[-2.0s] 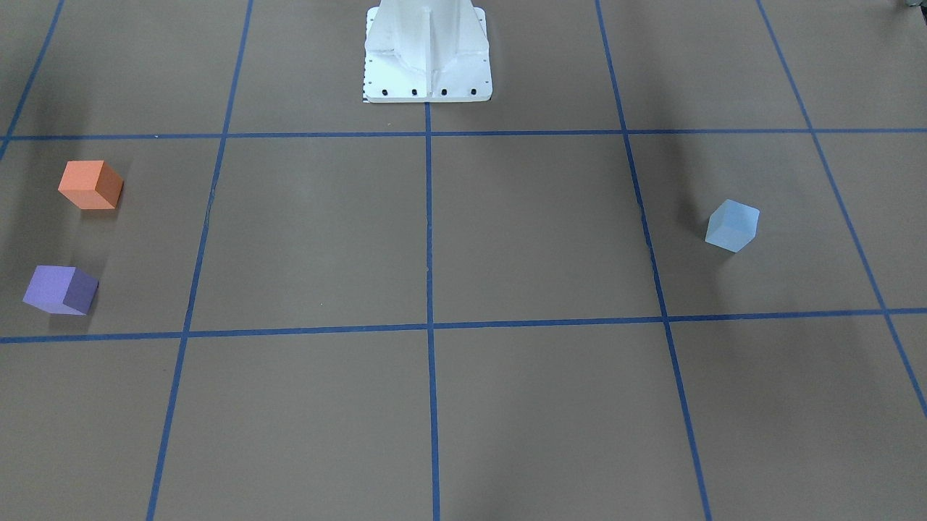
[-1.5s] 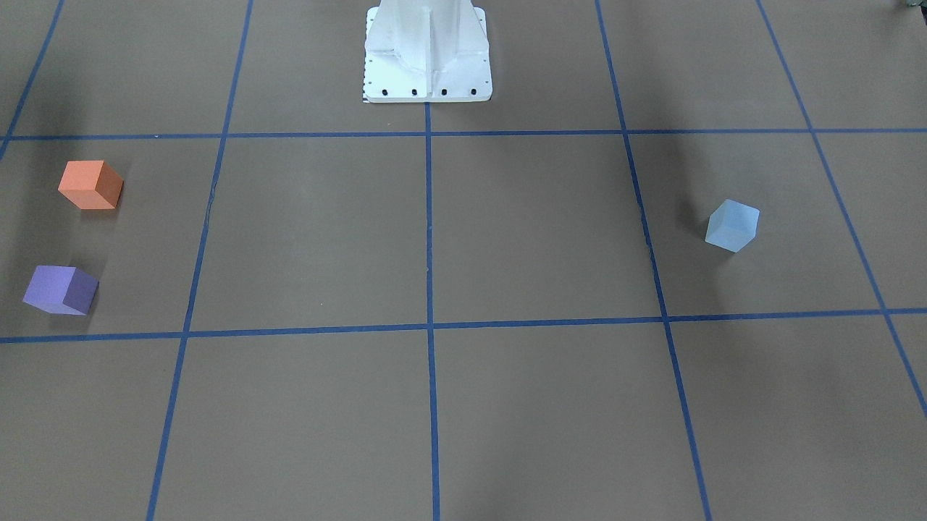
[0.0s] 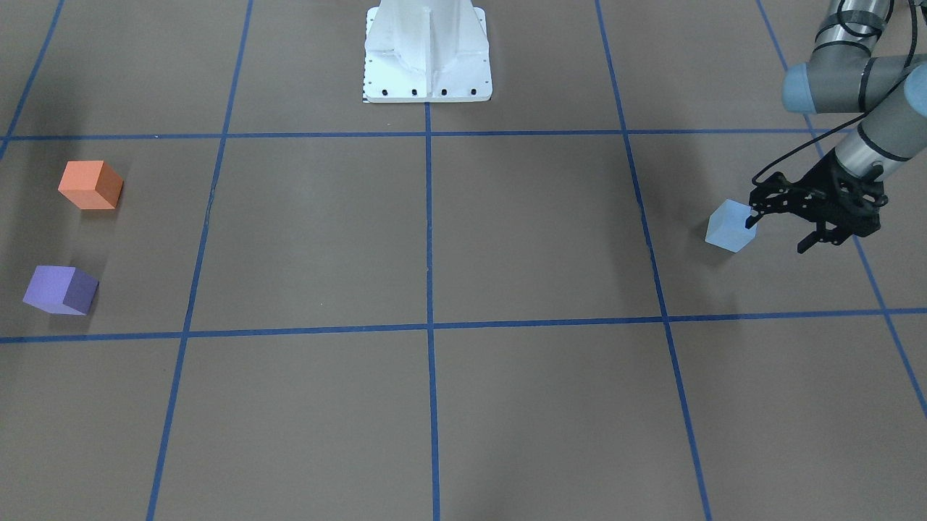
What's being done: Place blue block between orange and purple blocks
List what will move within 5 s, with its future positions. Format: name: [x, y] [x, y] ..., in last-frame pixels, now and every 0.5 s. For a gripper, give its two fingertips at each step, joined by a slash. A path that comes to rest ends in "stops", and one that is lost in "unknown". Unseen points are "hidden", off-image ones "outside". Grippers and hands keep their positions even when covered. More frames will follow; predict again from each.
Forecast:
light blue block: [733, 226] [733, 226] [731, 226] [729, 227] [691, 227] [567, 228] [465, 232] [419, 244] stops
robot's left gripper: [794, 251]/[746, 228] [778, 247]/[732, 226] [763, 237]/[717, 217] [753, 232]/[709, 214] [732, 231]/[705, 220] [634, 235]/[604, 229] [455, 229]/[423, 228] [426, 243]/[396, 243] [461, 238]/[406, 231] [639, 237]/[581, 220] [875, 236]/[806, 227]
robot's right gripper: outside outside outside outside outside outside outside outside outside [153, 196]/[91, 213] [368, 178]/[311, 184]

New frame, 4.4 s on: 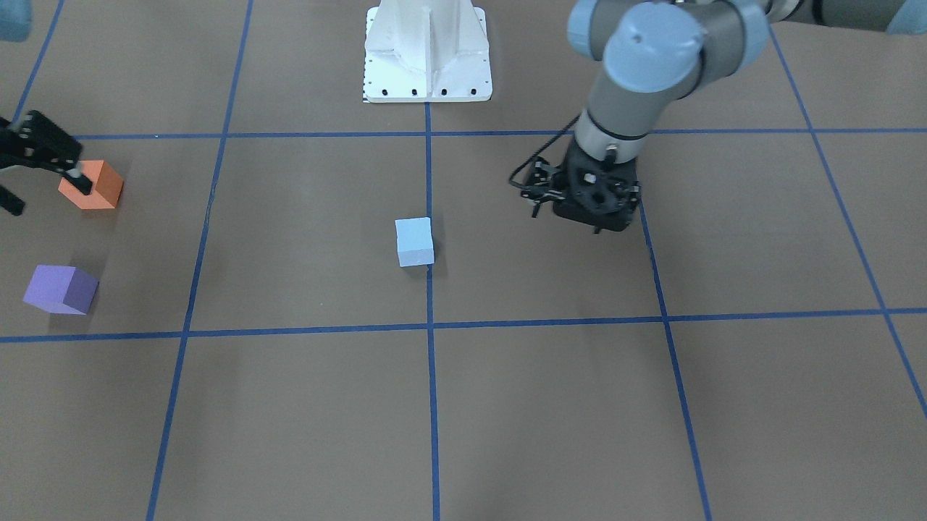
light blue block: [414, 242] [414, 242] [414, 242] [414, 242] [414, 242] [417, 244] [341, 245] [212, 245] [111, 245] [95, 245] [80, 246]
robot's left gripper: [587, 232]/[530, 217] [829, 244]/[761, 231] outside outside outside outside outside outside stops
robot's right gripper: [86, 191]/[21, 211] [337, 184]/[279, 191] [428, 183]/[375, 188] [432, 216]/[383, 223] [439, 237]/[390, 244] [433, 243]/[403, 247] [374, 242]/[340, 244] [236, 244]/[197, 247] [113, 242]/[77, 243] [76, 231]/[42, 229] [79, 250]/[48, 248]

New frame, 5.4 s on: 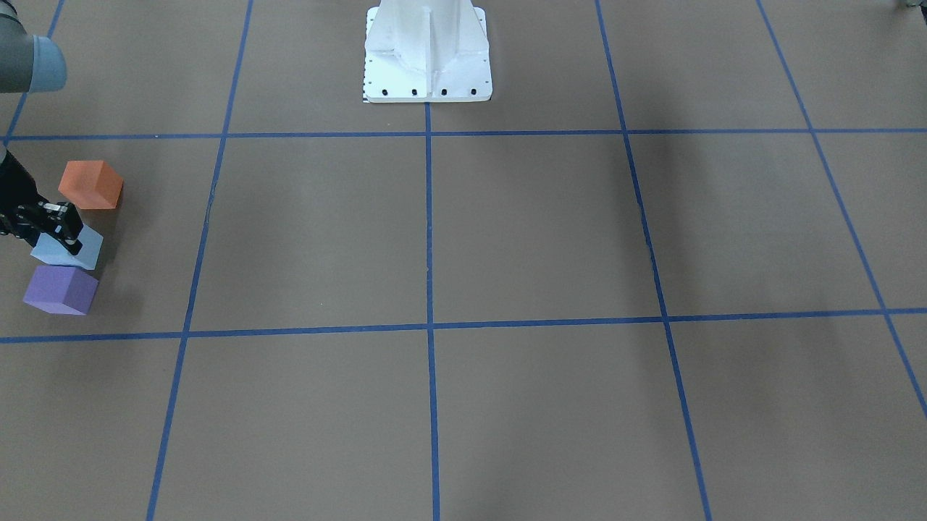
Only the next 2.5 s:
robot's right gripper: [80, 251]/[48, 249] [93, 241]/[37, 239] [27, 238]/outside outside outside outside

